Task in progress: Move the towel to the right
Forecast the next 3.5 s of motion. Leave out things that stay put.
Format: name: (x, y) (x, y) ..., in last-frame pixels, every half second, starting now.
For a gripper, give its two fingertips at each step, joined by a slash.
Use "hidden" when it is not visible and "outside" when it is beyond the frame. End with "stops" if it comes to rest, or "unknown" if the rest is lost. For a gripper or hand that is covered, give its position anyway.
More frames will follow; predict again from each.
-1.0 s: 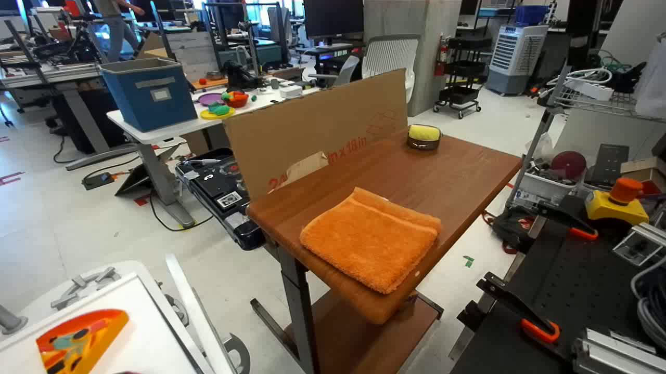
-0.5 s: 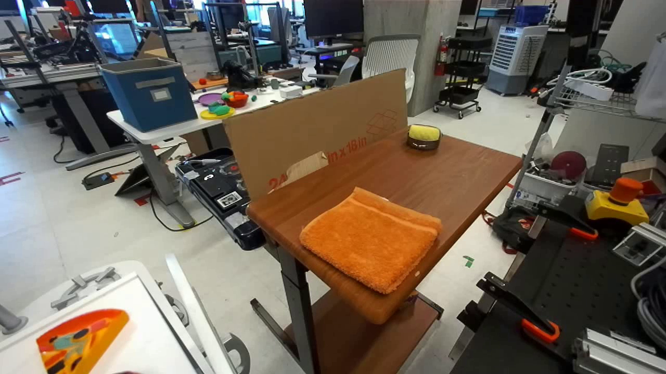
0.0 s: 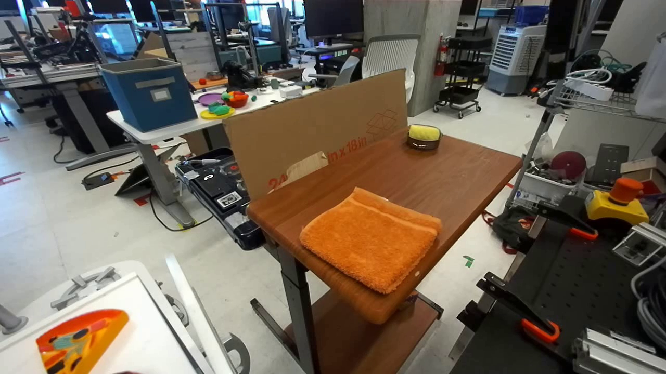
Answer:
orange folded towel: (370, 238) (370, 238) (377, 231) (385, 223) (392, 215) (429, 189) (441, 182) (438, 187)
black robot gripper: outside (440, 168)/(458, 145) (428, 187)/(448, 163) (413, 210)/(435, 186) (398, 234)/(422, 208) (431, 208)/(451, 186) (446, 196)/(461, 174) (447, 183)/(458, 157)

